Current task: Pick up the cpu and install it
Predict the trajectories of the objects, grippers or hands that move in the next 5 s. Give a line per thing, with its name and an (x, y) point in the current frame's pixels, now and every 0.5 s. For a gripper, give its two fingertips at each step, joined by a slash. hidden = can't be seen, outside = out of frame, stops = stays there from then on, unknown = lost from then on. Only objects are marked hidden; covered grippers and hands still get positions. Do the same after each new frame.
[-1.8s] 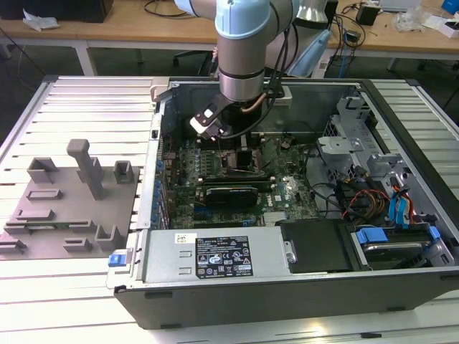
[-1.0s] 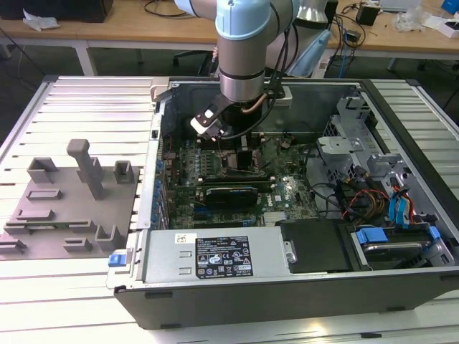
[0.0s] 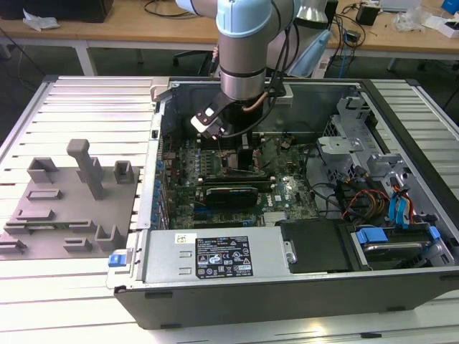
gripper: (243, 171)/(241, 154) (243, 170)/(241, 153) (243, 170)/(241, 153) (243, 169)/(241, 152) (243, 168)/(241, 151) (243, 166)/(241, 153) (242, 164)/(241, 156) (242, 159)/(242, 159) (238, 160)/(238, 160) stops

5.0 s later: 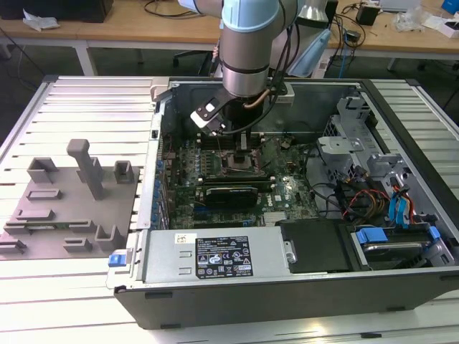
gripper: (239, 161)/(239, 161) (239, 162)/(239, 162) (239, 162)/(239, 162) (239, 162)/(239, 162) (239, 162)/(239, 162) (239, 162)/(239, 162) (239, 163)/(239, 163) (239, 163)/(239, 163) (240, 159)/(240, 159) (241, 151)/(241, 151) (241, 147)/(241, 147)

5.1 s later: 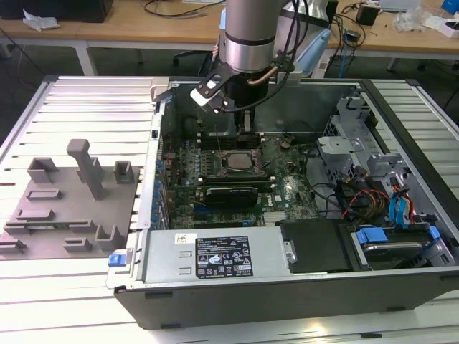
gripper: (241, 147)/(241, 147) (241, 146)/(241, 146) (241, 145)/(241, 145) (241, 145)/(241, 145) (241, 145)/(241, 145) (242, 140)/(242, 140) (243, 134)/(243, 133) (243, 134)/(243, 133) (247, 133)/(247, 133) (252, 133)/(252, 133) (261, 133)/(261, 133)

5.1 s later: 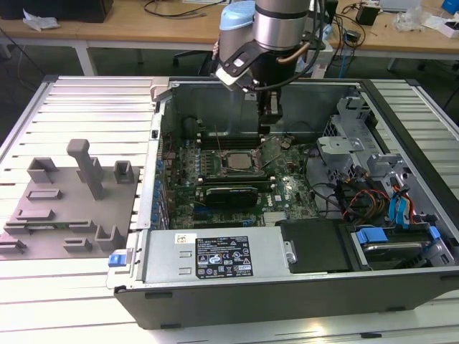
gripper: (264, 133)/(264, 133) (271, 134)/(271, 134) (278, 135)/(278, 135) (286, 135)/(286, 135) (292, 138)/(292, 138) (291, 142)/(291, 142) (289, 146)/(289, 146) (287, 149)/(287, 149) (286, 150)/(286, 149) (283, 150)/(283, 149) (279, 150)/(279, 149)

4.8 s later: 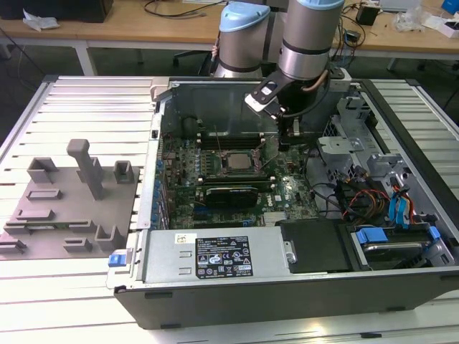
metal CPU socket load plate: (268, 150) (264, 150) (261, 149) (258, 148) (256, 148) (252, 150) (246, 155) (240, 160) stops
gripper: (281, 150)/(281, 149) (277, 150)/(277, 149) (272, 150)/(272, 149) (268, 149)/(268, 149) (264, 149)/(264, 149) (262, 149)/(262, 149) (262, 149)/(262, 149) (261, 149)/(261, 149) (257, 151)/(257, 151) (256, 152)/(256, 152) (253, 153)/(253, 153)

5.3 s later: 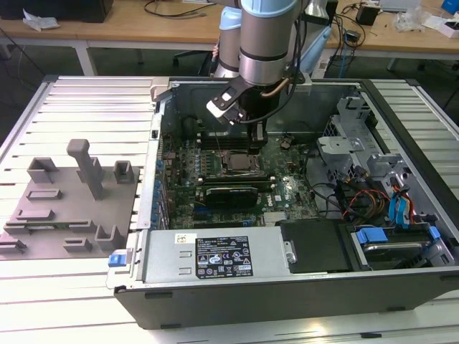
gripper: (252, 153)/(252, 153) (252, 153)/(252, 153) (248, 154)/(248, 154) (245, 156)/(245, 156) (242, 159)/(242, 159) stops

